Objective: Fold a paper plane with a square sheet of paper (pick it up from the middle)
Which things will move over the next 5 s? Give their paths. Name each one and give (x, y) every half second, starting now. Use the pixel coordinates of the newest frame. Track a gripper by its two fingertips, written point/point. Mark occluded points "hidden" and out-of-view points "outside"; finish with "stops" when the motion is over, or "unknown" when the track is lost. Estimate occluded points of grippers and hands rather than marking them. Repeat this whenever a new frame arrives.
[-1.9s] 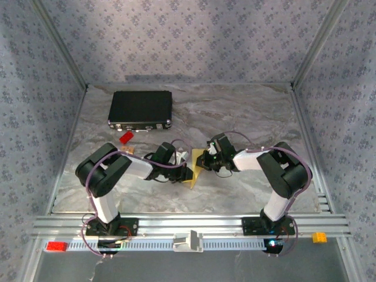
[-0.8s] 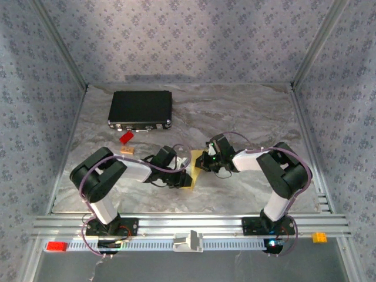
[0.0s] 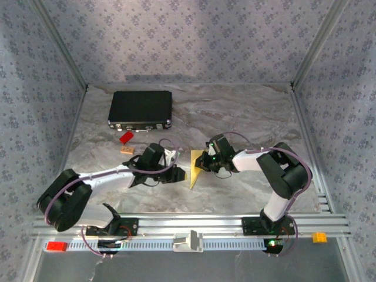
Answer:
robot's left gripper: (185, 178)/(187, 178) (197, 174)/(197, 174) (198, 181)/(198, 180) (194, 190)/(194, 190) (192, 176)/(192, 176) (196, 175)/(196, 175) (197, 177)/(197, 177) stops
robot's right gripper: (196, 165)/(196, 166) (196, 165)/(196, 166) (196, 165)/(196, 166) (196, 165)/(197, 166) (196, 166)/(197, 166) (196, 167)/(197, 167) (198, 167)/(198, 167) (201, 160)/(201, 160) (201, 166)/(201, 166) (211, 157)/(211, 157) (218, 149)/(218, 149)

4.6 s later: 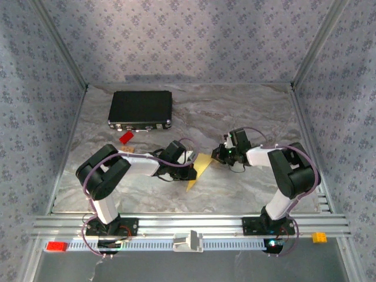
robot's left gripper: (196, 179)/(196, 179) (196, 179)/(196, 179) (196, 179)/(196, 179) (205, 170)/(205, 170) (201, 176)/(202, 176) (196, 182)/(196, 183) (195, 177)/(196, 177) (200, 174)/(200, 174) (201, 174)/(201, 174) (201, 174)/(201, 174) (199, 169)/(200, 169)
robot's right gripper: (212, 156)/(212, 156) (215, 147)/(215, 148) (207, 159)/(207, 159) (207, 159)/(208, 159) (208, 160)/(209, 160) (208, 160)/(208, 160) (208, 160)/(208, 160) (208, 159)/(208, 160) (210, 155)/(210, 155) (218, 152)/(218, 152) (216, 161)/(217, 161)

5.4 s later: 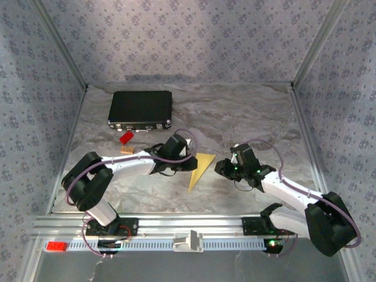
yellow folded paper: (201, 167) (201, 167) (201, 167) (201, 167) (201, 168) (201, 169) (198, 163) (192, 163) (190, 167) stops
robot's left gripper: (193, 165)/(196, 165) (189, 173)/(192, 173) (189, 176)/(193, 176) (190, 177)/(193, 176) (194, 178)/(197, 178) (196, 179)/(198, 178) (195, 170)/(196, 170) (186, 171)/(186, 171) (186, 172)/(186, 172) (185, 173)/(188, 174) (182, 166)/(191, 167)
robot's right gripper: (215, 168)/(218, 170) (208, 171)/(211, 173) (206, 172)/(209, 173) (205, 174)/(207, 175) (204, 175)/(206, 176) (204, 175)/(206, 176) (208, 172)/(210, 173) (203, 166)/(207, 169) (193, 163)/(197, 165) (195, 168)/(195, 168) (196, 168)/(196, 169)

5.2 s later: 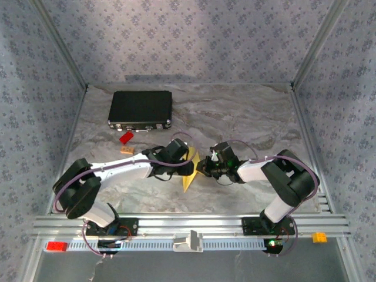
robot's left gripper: (181, 168)/(191, 169) (184, 171)/(192, 172) (185, 175)/(190, 175) (188, 175)/(190, 175) (190, 175)/(190, 175) (188, 172)/(188, 172) (185, 172)/(189, 172) (184, 171)/(191, 171) (184, 171)/(191, 171) (183, 169)/(191, 168) (155, 157)/(165, 155)
robot's right gripper: (196, 168)/(196, 169) (196, 168)/(196, 169) (196, 168)/(196, 169) (196, 168)/(196, 169) (196, 167)/(198, 168) (213, 161)/(216, 163) (220, 166)/(224, 170) (220, 168)/(224, 171) (222, 167)/(226, 170) (225, 167)/(229, 170) (232, 155)/(240, 160)

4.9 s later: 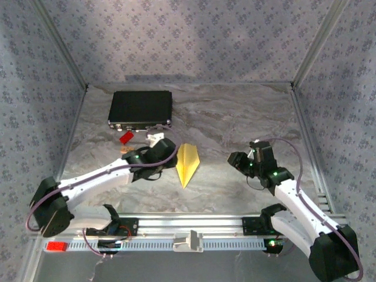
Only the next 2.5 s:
robot's left gripper: (163, 158)/(173, 156) (124, 155)/(141, 149) (96, 153)/(117, 144) (101, 146)/(123, 142) (106, 139)/(126, 137) (103, 139)/(123, 136)
robot's right gripper: (229, 158)/(235, 163) (250, 143)/(269, 150) (250, 139)/(270, 141) (250, 138)/(270, 138) stops

